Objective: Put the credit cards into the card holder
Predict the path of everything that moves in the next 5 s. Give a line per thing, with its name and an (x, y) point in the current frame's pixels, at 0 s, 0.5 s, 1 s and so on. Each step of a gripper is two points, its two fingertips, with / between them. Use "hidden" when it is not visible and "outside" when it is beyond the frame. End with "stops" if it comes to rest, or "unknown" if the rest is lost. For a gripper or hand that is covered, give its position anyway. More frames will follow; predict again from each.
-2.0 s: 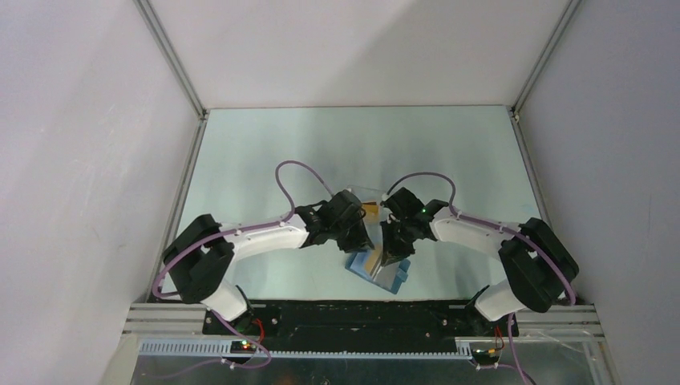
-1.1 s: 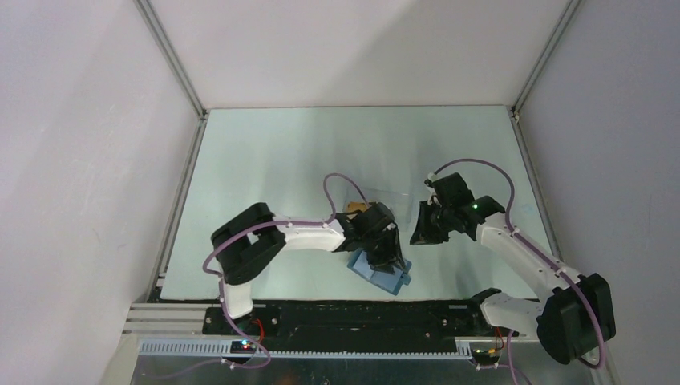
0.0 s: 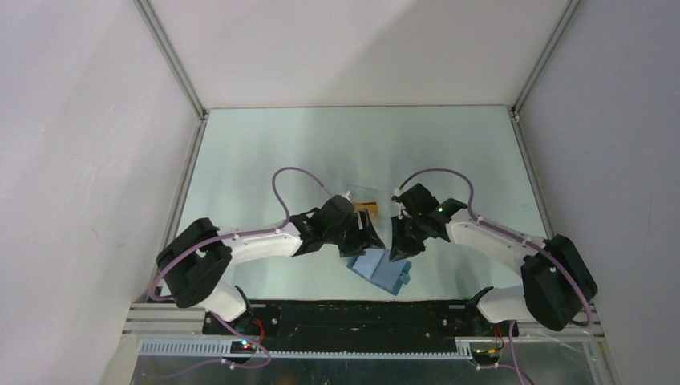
blue card holder: (378, 269) (378, 269) (379, 269) (379, 268) (380, 268) (385, 270) (385, 272) (375, 276) (370, 277) stops
robot's left gripper: (366, 251)/(383, 246) (349, 259)/(368, 253) (357, 258)/(357, 258) (349, 266)/(349, 266) (336, 257)/(358, 247) (354, 259)/(373, 252) (368, 262)/(368, 262) (352, 273)/(352, 273) (336, 276)/(351, 265) (319, 247)/(338, 236) (331, 194)/(346, 188)
robot's right gripper: (391, 259)/(391, 259) (380, 269)/(380, 269) (380, 269)/(380, 269) (375, 264)/(375, 264) (380, 261)/(380, 261) (385, 267)/(385, 267) (385, 266)/(385, 266) (383, 266)/(383, 266) (383, 260)/(383, 260) (387, 229)/(389, 229) (375, 196)/(382, 197)

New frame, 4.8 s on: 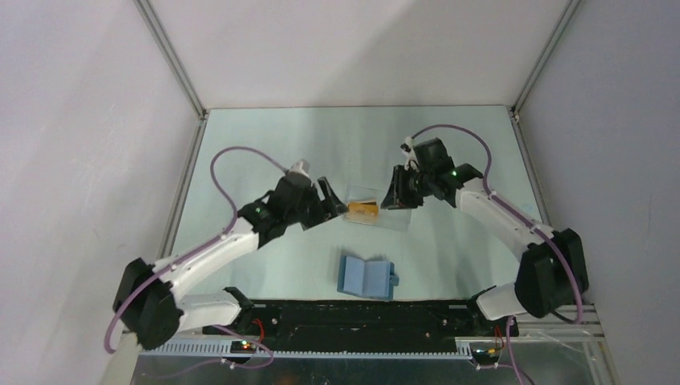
robot's left gripper: (326, 217)/(346, 209) (334, 187)/(347, 182) (339, 200)/(349, 197) (346, 206)/(350, 205) (346, 205)/(352, 203) (348, 211)/(348, 211) (348, 212)/(348, 212) (348, 214)/(348, 214) (349, 215)/(349, 215) (347, 215)/(349, 214) (327, 200)/(339, 195)
robot's right gripper: (382, 206)/(388, 207) (376, 206)/(382, 208) (371, 209)/(377, 209) (372, 210)/(379, 210) (372, 210)/(375, 211) (366, 204)/(369, 205) (371, 205)/(372, 206) (370, 215)/(372, 215) stops

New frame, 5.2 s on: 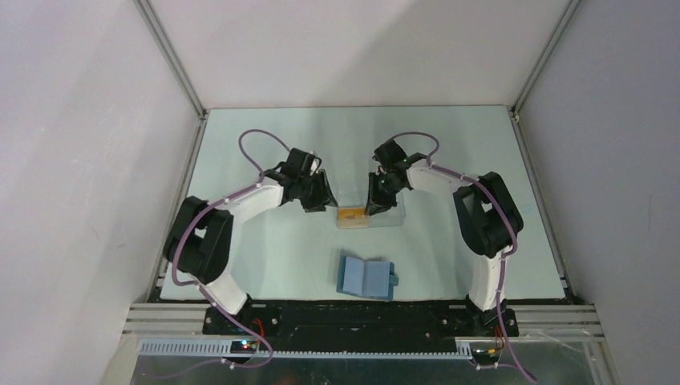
robot's left gripper: (327, 208)/(337, 205) (336, 211)/(338, 210) stops
robot's right gripper: (367, 213)/(369, 213) (366, 216)/(367, 216) (366, 216)/(366, 216) (364, 213)/(364, 213) (357, 206)/(357, 206) (347, 203)/(356, 205) (346, 203)/(362, 207) (348, 208)/(367, 209) (365, 212)/(369, 212) stops

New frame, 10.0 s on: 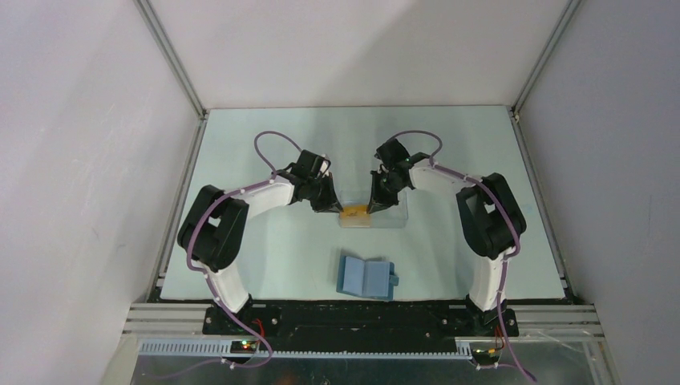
orange credit card: (355, 213) (358, 213) (360, 214) (363, 214) (364, 214) (363, 214) (362, 213) (360, 211) (359, 206) (353, 188) (354, 176)
robot's left gripper: (342, 211)/(342, 211) (342, 211)/(342, 211) (342, 211)/(342, 211) (342, 211)/(342, 211) (342, 210)/(342, 210) (339, 205)/(349, 202) (346, 216)/(354, 213) (355, 213)/(355, 213) (354, 206)/(354, 206) (343, 185)/(343, 185) (345, 175)/(345, 175)
robot's right gripper: (368, 211)/(368, 211) (364, 203)/(364, 203) (356, 201)/(361, 202) (375, 213)/(384, 214) (375, 214)/(381, 215) (378, 216)/(378, 216) (377, 216)/(377, 216) (370, 216)/(370, 216) (369, 210)/(379, 213) (372, 189)/(385, 197) (369, 180)/(373, 188)

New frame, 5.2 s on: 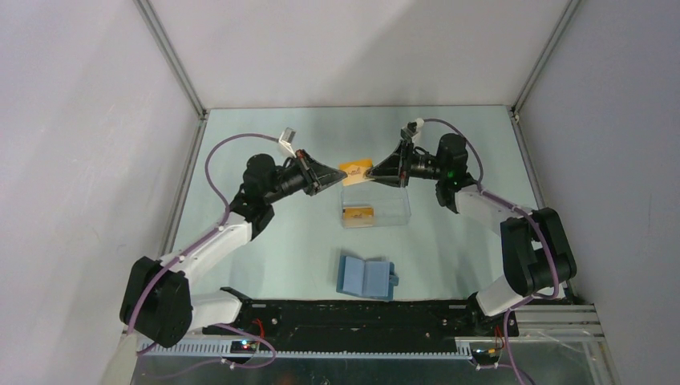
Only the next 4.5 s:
orange credit card: (356, 172) (364, 179) (363, 216) (361, 229) (361, 228) (344, 216) (297, 243) (299, 243) (366, 197) (369, 195)
robot's left gripper: (346, 174)/(346, 174) (332, 185)/(344, 177) (341, 182)/(351, 189) (368, 224)/(370, 227) (371, 227)/(371, 227) (350, 202)/(350, 202) (293, 244)/(293, 244) (297, 244)/(297, 244) (376, 187)/(376, 187) (373, 188)/(373, 188)
robot's right gripper: (367, 174)/(367, 176) (373, 182)/(373, 182) (375, 217)/(375, 217) (374, 228)/(374, 228) (374, 221)/(383, 215) (395, 189)/(401, 180) (396, 192)/(400, 183) (397, 197)/(401, 186) (389, 204)/(388, 192) (373, 197)/(372, 194)

